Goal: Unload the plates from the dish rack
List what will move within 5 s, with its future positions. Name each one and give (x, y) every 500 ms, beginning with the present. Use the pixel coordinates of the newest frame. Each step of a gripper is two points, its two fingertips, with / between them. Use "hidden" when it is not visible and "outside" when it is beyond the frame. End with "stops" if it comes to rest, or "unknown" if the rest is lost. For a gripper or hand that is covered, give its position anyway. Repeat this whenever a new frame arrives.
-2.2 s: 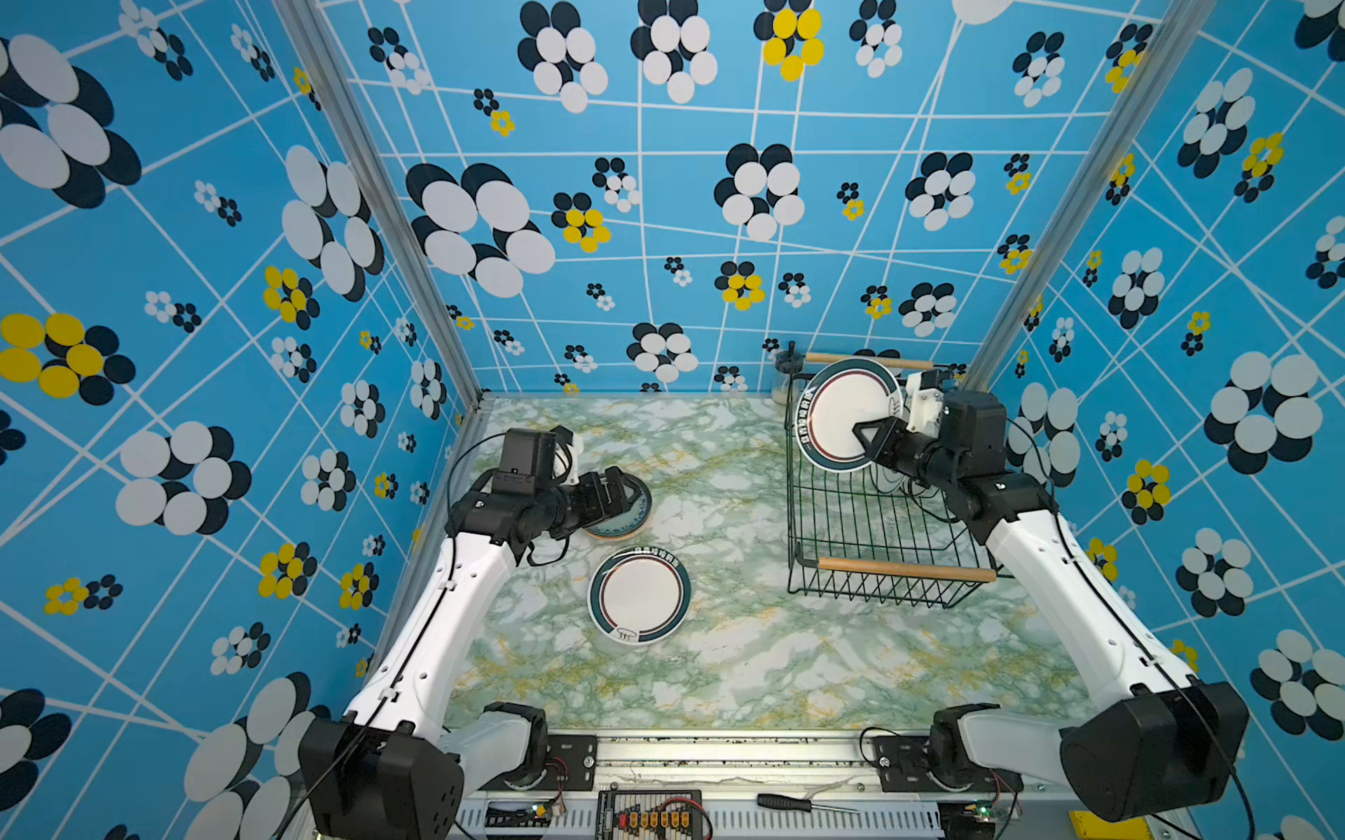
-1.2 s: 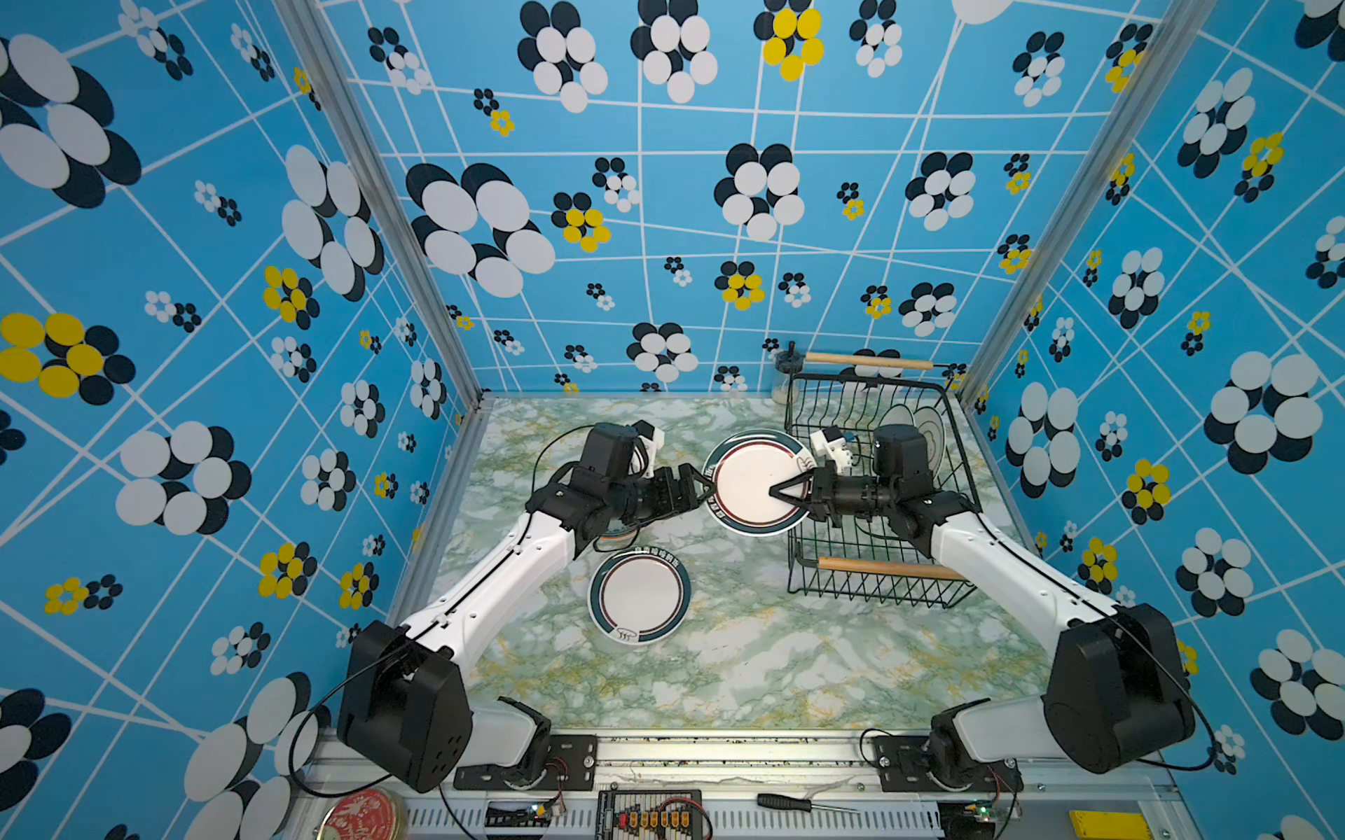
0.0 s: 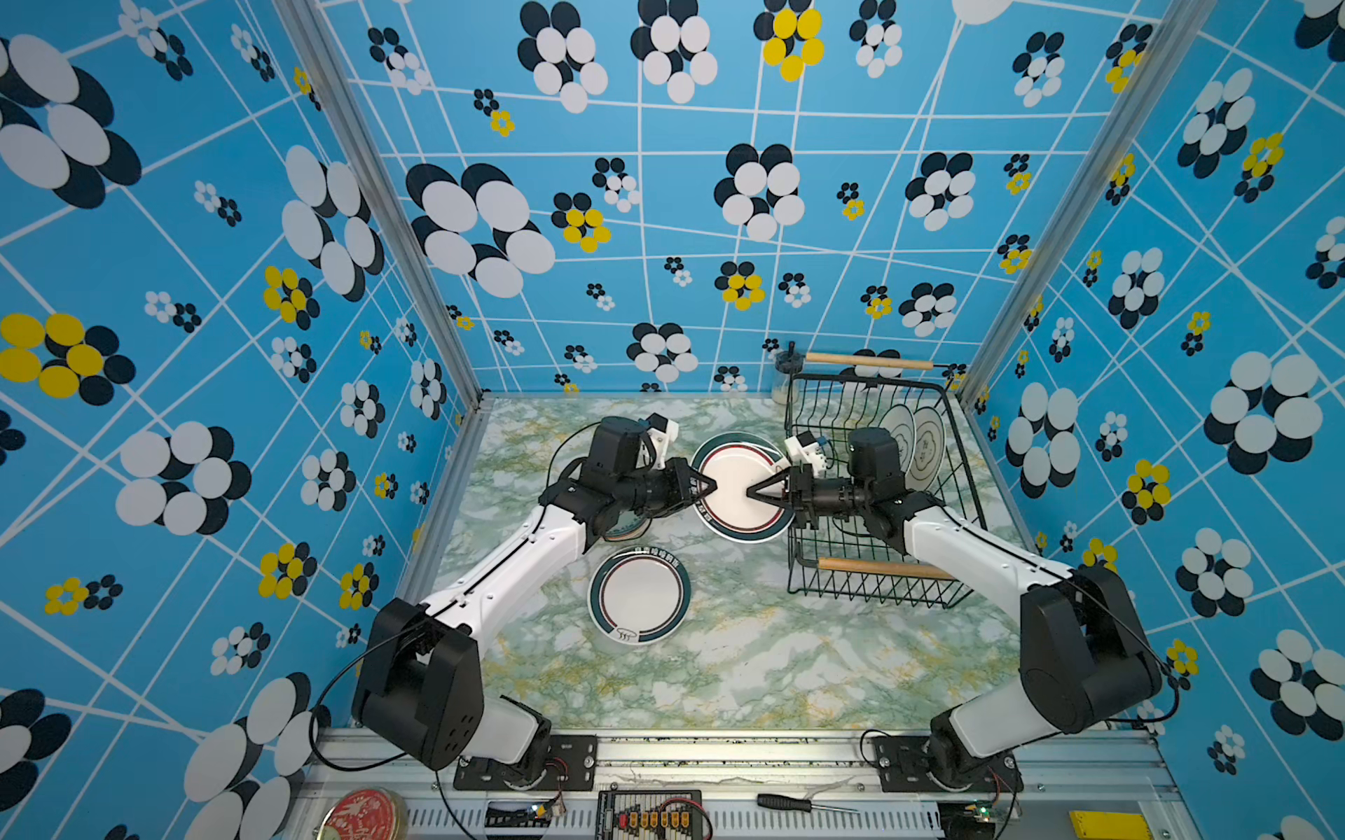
plate with green and red rim: (742, 487) (738, 489) (694, 481) (654, 531) (622, 575) (620, 584) (618, 592) (623, 595) (633, 596) stops
robot's left gripper: (713, 485)/(716, 483) (709, 487)/(711, 486) (668, 481)/(670, 479) (613, 536)/(616, 534) (596, 575)/(599, 573) (596, 593)/(598, 591) (597, 593)/(601, 590) (592, 609)/(601, 602) (590, 613)/(605, 601) (588, 613)/(617, 593) (575, 586)/(621, 560)
robot's right gripper: (747, 492)/(752, 504) (742, 491)/(750, 508) (756, 475)/(770, 494) (820, 459)/(859, 470) (848, 469)/(904, 479) (847, 472)/(902, 481) (844, 472)/(899, 482) (841, 474)/(895, 483) (841, 474)/(895, 483) (841, 474)/(895, 482) (854, 467)/(909, 474)

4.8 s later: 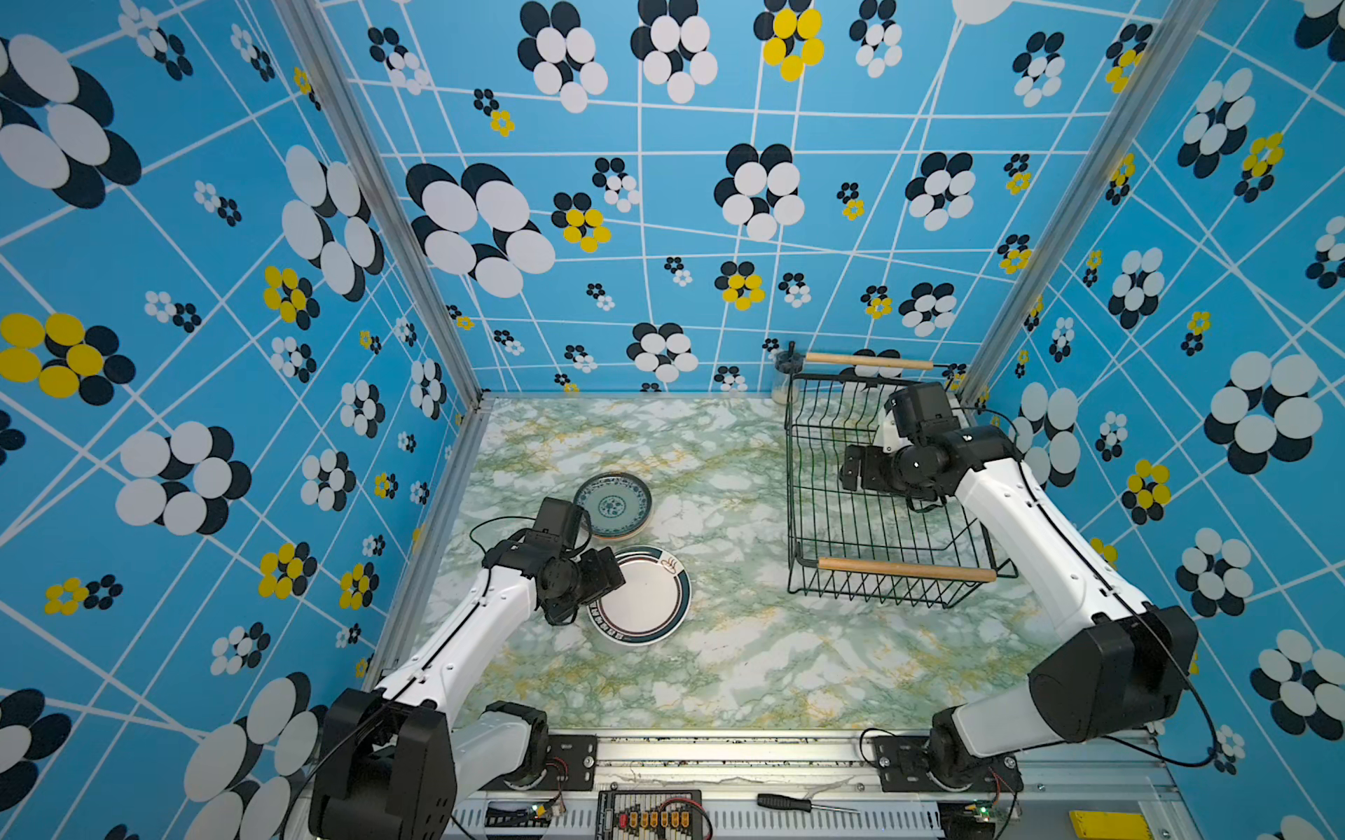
white plate with black characters: (895, 449) (895, 449) (893, 449) (891, 449) (891, 449) (894, 445) (896, 424) (867, 409) (799, 429) (751, 452) (727, 464)
robot's left gripper: (579, 599)/(621, 574) (572, 575)/(620, 549) (560, 558)/(608, 529) (565, 549)/(611, 520) (567, 544)/(614, 517) (562, 543)/(610, 517) (569, 543)/(616, 518) (591, 524)/(636, 502) (642, 500)/(684, 484) (665, 488)/(702, 471) (684, 481)/(705, 470)
robot's right gripper: (842, 475)/(897, 483) (869, 452)/(924, 458) (877, 441)/(923, 446) (884, 438)/(907, 441) (892, 444)/(902, 445) (897, 448)/(903, 448) (912, 423)/(918, 424) (876, 413)/(880, 415) (810, 434)/(811, 437) (760, 461)/(761, 464) (738, 471)/(740, 475)

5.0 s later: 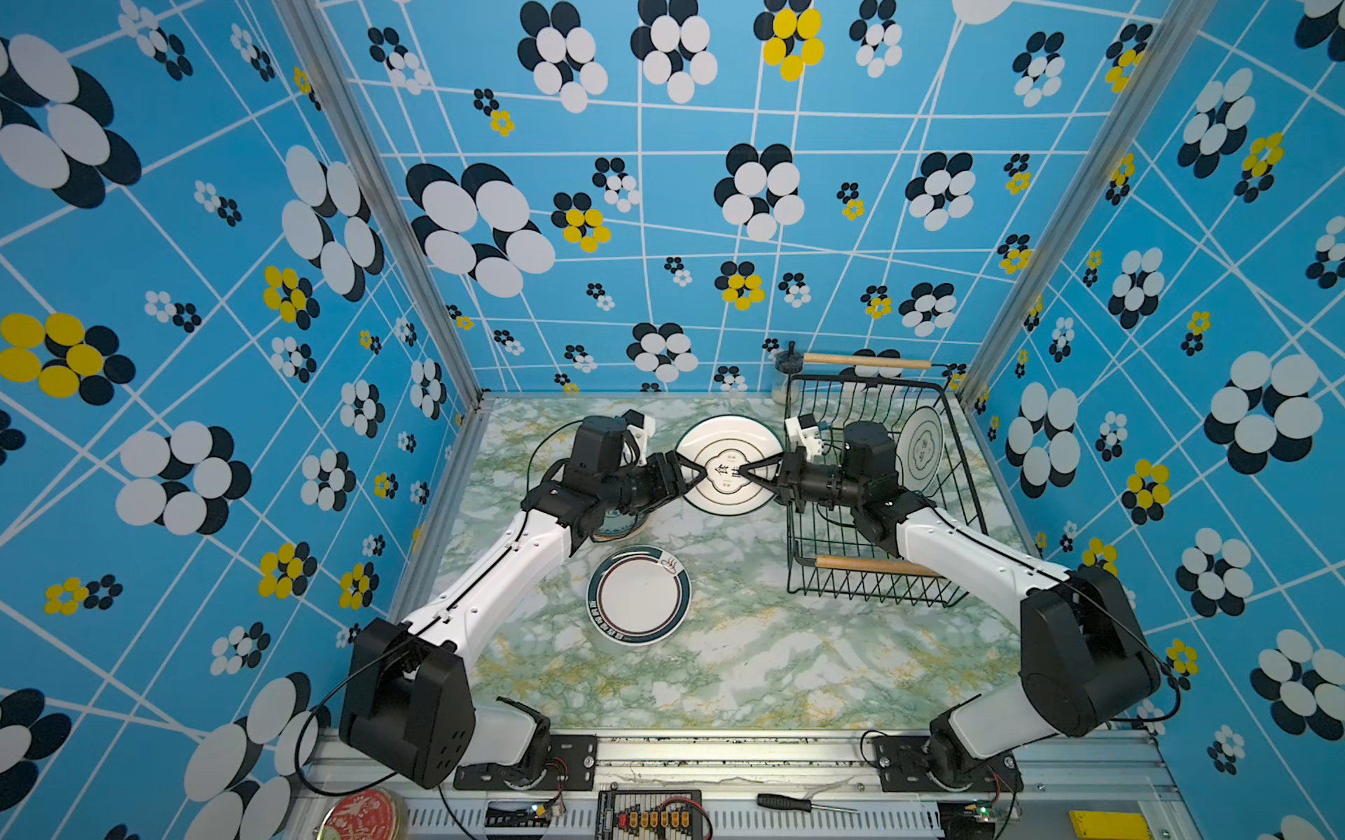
white plate with black characters: (727, 464) (721, 464) (721, 470) (678, 487) (627, 535) (620, 580) (619, 592) (627, 592) (631, 594) stops
robot's left gripper: (683, 481)/(705, 469) (693, 475)/(700, 471) (694, 477)/(696, 476) (654, 491)/(656, 490) (598, 539)/(602, 538) (596, 585)/(599, 583) (599, 594)/(602, 592) (605, 601)/(611, 596) (600, 614)/(613, 604) (598, 619)/(619, 604) (595, 615)/(626, 596)
robot's right gripper: (739, 470)/(741, 474) (730, 471)/(733, 477) (721, 469)/(731, 490) (735, 457)/(769, 475) (813, 466)/(870, 471) (829, 478)/(889, 478) (828, 488)/(888, 487) stops

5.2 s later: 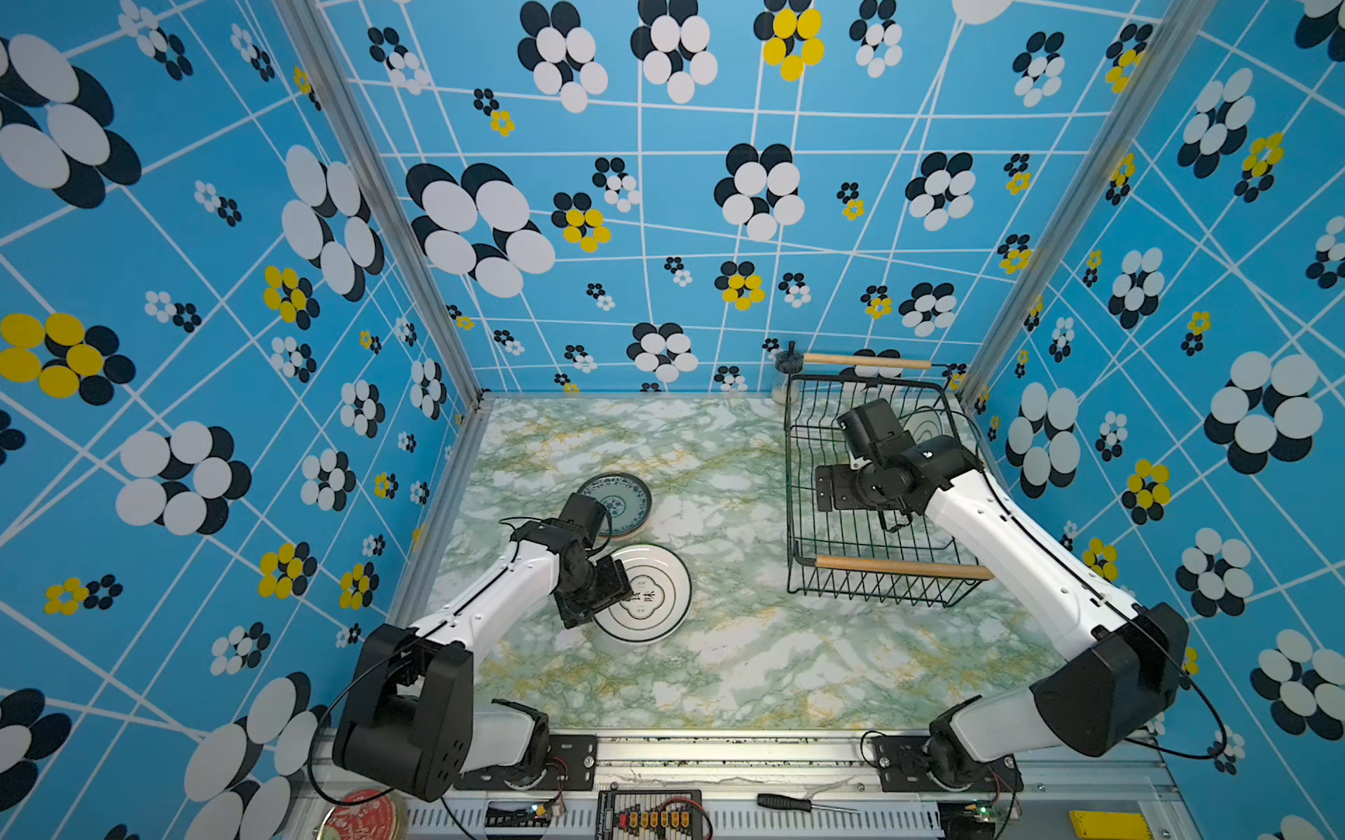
white plate with black characters: (921, 449) (921, 449) (921, 449) (920, 449) (918, 449) (918, 449) (918, 448) (926, 441) (932, 423) (881, 428) (815, 439)
robot's left gripper: (594, 612)/(629, 592) (578, 598)/(628, 575) (569, 552)/(621, 530) (554, 546)/(607, 521) (542, 539)/(593, 513) (542, 538)/(594, 512) (549, 540)/(599, 514) (552, 536)/(603, 511) (573, 536)/(621, 514) (618, 508)/(665, 494) (667, 486)/(711, 472)
robot's right gripper: (823, 492)/(881, 490) (851, 482)/(910, 487) (909, 460)/(964, 474) (904, 431)/(948, 442) (913, 435)/(945, 442) (916, 439)/(934, 443) (923, 447)/(930, 448) (930, 445)/(936, 446) (948, 427)/(955, 429) (889, 437)/(892, 441) (825, 448)/(826, 452)

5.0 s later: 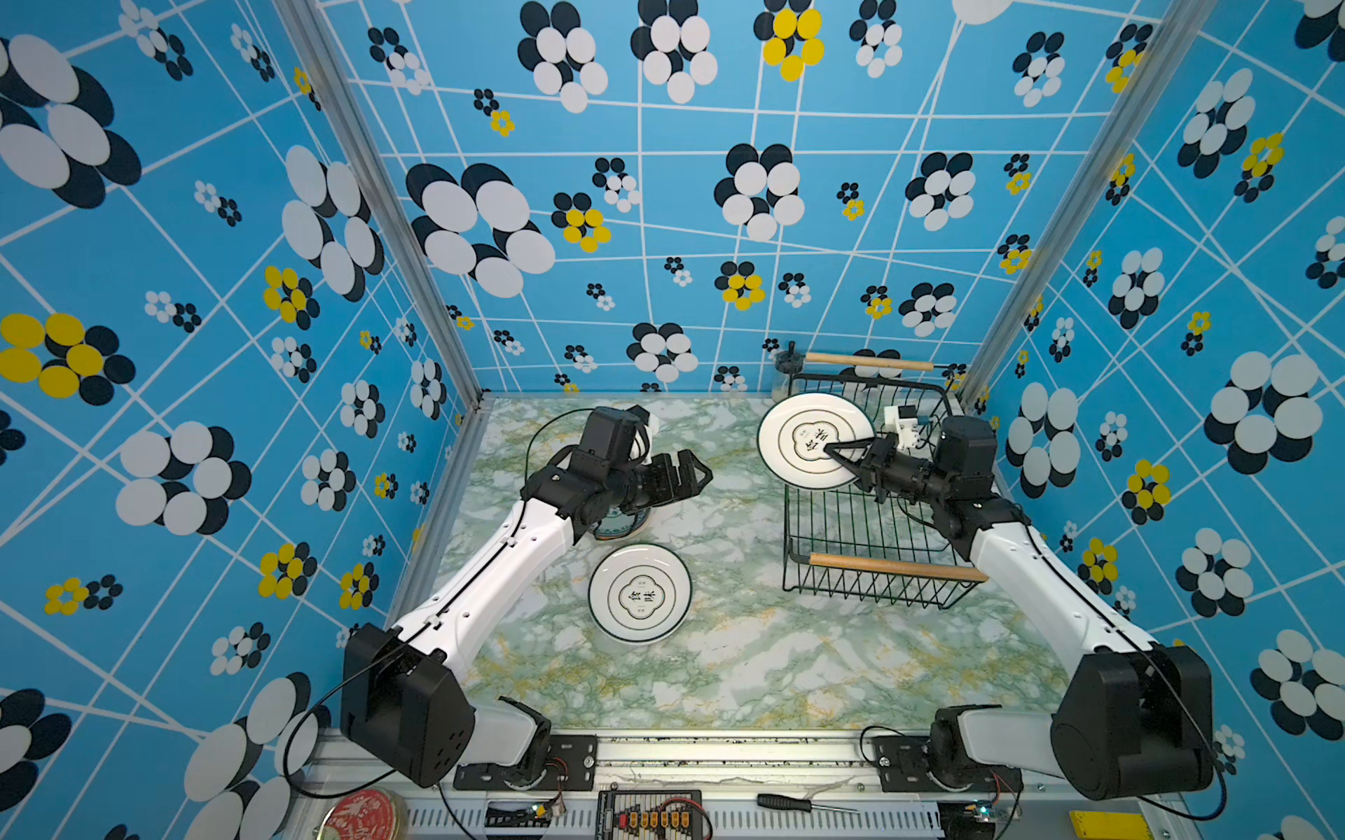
white plate with black characters: (815, 439) (771, 460) (741, 472) (737, 470) (715, 486) (655, 520) (608, 552) (613, 569) (618, 586) (627, 593) (635, 591)
robot's left gripper: (667, 486)/(711, 472) (691, 476)/(729, 461) (710, 473)/(728, 465) (717, 465)/(721, 463) (692, 475)/(696, 473) (613, 503)/(617, 500) (583, 555)/(588, 552) (585, 588)/(589, 585) (594, 588)/(598, 585) (593, 602)/(602, 596) (595, 603)/(604, 598)
robot's right gripper: (825, 448)/(826, 452) (783, 466)/(784, 470) (753, 476)/(754, 481) (746, 472)/(749, 485) (738, 455)/(752, 482) (788, 463)/(834, 477) (854, 480)/(916, 488) (858, 481)/(920, 488) (841, 491)/(900, 495) (830, 491)/(888, 495) (829, 493)/(886, 497)

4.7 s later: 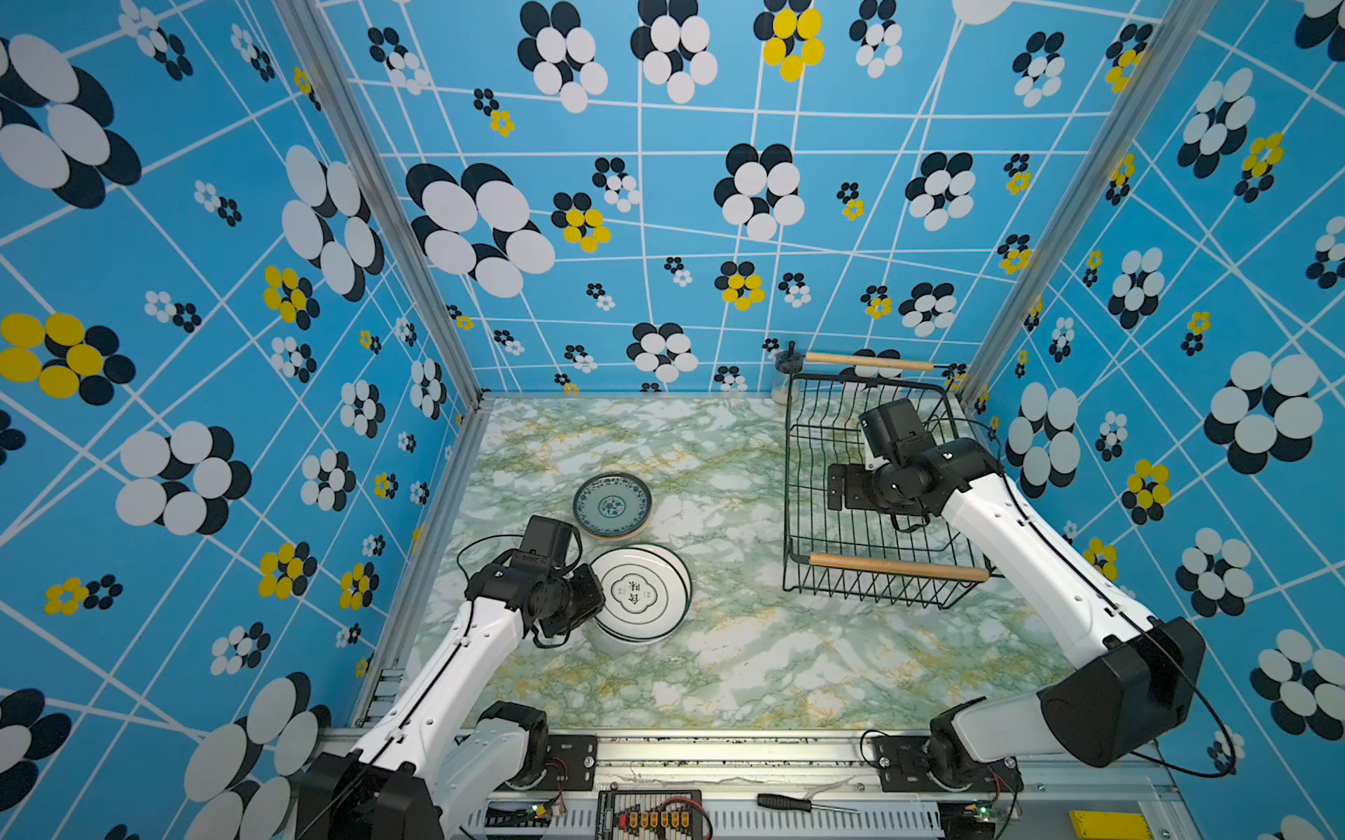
robot's left gripper: (595, 603)/(603, 598) (597, 601)/(606, 595) (592, 606)/(608, 596) (588, 607)/(613, 591) (576, 577)/(613, 557) (558, 544)/(609, 522) (537, 516)/(591, 496) (518, 504)/(574, 488) stops
robot's right gripper: (830, 493)/(887, 497) (829, 493)/(886, 497) (828, 494)/(884, 497) (827, 495)/(884, 497) (826, 496)/(882, 499) (829, 497)/(885, 501) (867, 479)/(929, 487) (942, 495)/(1010, 515) (1017, 494)/(1082, 531) (1029, 494)/(1089, 532) (992, 502)/(1047, 534)

